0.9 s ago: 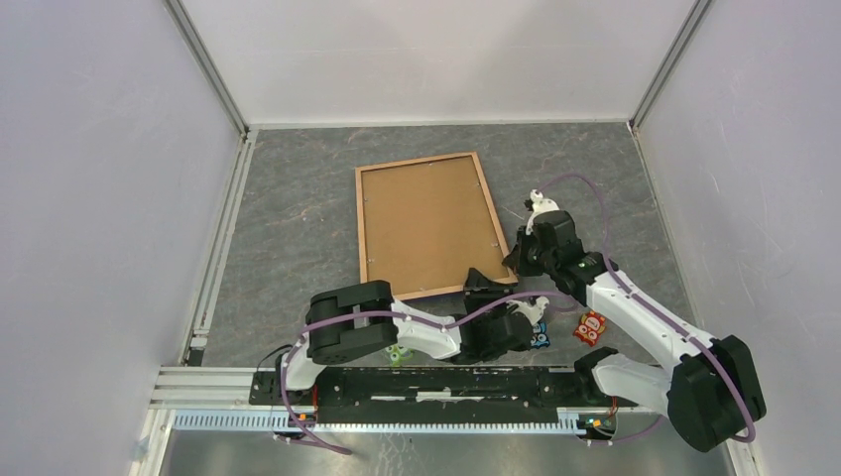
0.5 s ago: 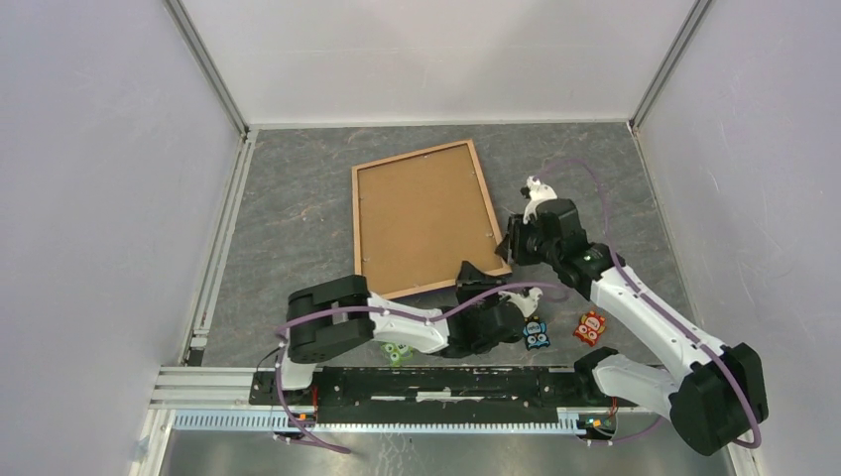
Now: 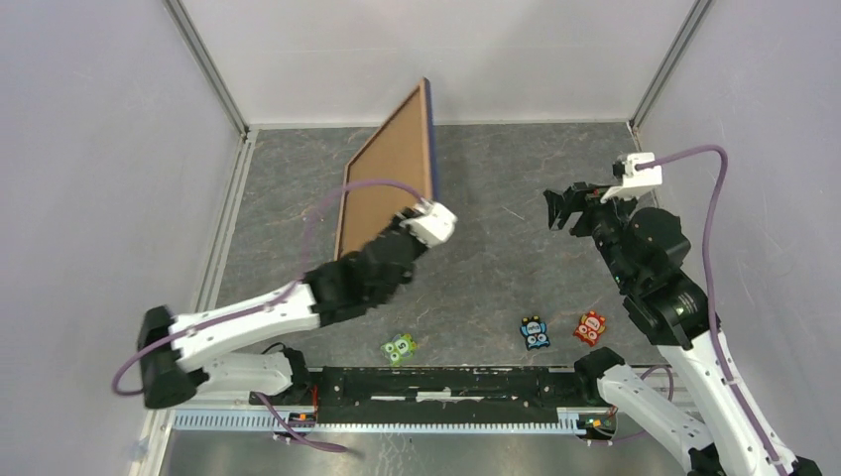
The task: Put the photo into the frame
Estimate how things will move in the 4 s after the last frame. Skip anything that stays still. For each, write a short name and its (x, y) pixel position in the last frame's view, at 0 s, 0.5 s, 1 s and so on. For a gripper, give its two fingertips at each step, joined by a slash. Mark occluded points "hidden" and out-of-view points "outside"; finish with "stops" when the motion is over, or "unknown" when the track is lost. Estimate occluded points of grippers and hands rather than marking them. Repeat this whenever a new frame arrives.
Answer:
blue picture frame with beach photo: (389, 187) (386, 187) (382, 187) (382, 193) (427, 195) (474, 200) (478, 207) stops
robot's left gripper: (411, 217)/(418, 222) (377, 215)/(384, 216) (349, 234)/(353, 230) (353, 248)/(355, 243) (404, 252)/(405, 246) (449, 255)/(449, 248) (446, 270)/(452, 241) (371, 227)/(391, 213) (282, 173)/(317, 188)
robot's right gripper: (547, 187)/(585, 183) (538, 205)/(574, 201) (512, 230)/(544, 225) (495, 247)/(522, 241) (496, 244)/(523, 239) (505, 243)/(534, 238) (519, 236)/(552, 231) (549, 214)/(594, 205) (631, 234)/(684, 224)

